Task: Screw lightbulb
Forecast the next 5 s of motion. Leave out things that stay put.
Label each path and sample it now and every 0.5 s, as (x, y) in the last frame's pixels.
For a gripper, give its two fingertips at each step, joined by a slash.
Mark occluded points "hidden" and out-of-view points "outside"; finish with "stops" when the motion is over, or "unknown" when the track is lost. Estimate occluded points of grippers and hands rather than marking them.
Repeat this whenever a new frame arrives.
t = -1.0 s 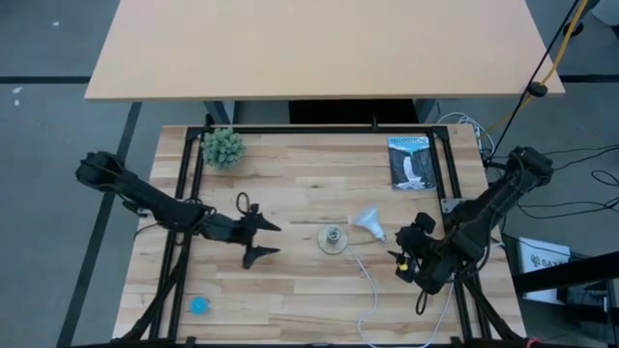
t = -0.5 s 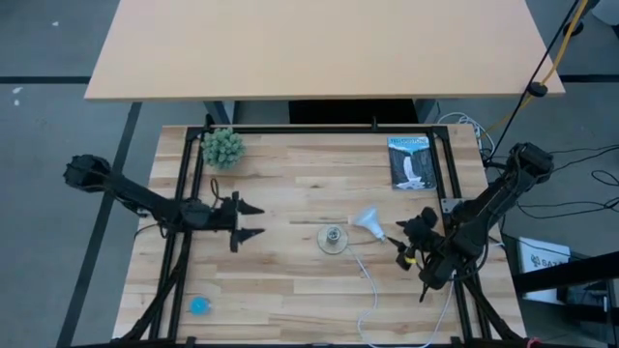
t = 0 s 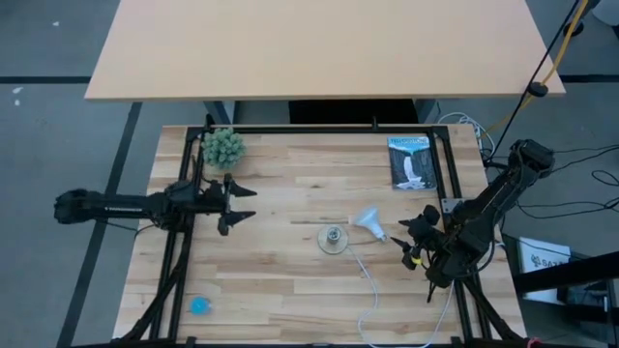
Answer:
robot's left gripper: (258, 195)/(257, 214) (247, 190)/(246, 209) (243, 179)/(248, 198) (238, 169)/(245, 185) stops
robot's right gripper: (391, 237)/(398, 222) (393, 238)/(400, 223) (394, 238)/(400, 222) (394, 238)/(399, 222) (400, 222)/(406, 206) (382, 238)/(381, 220) (381, 216)/(379, 199) (387, 202)/(387, 186) (397, 221)/(392, 205) (393, 215)/(390, 199) (394, 215)/(390, 200)

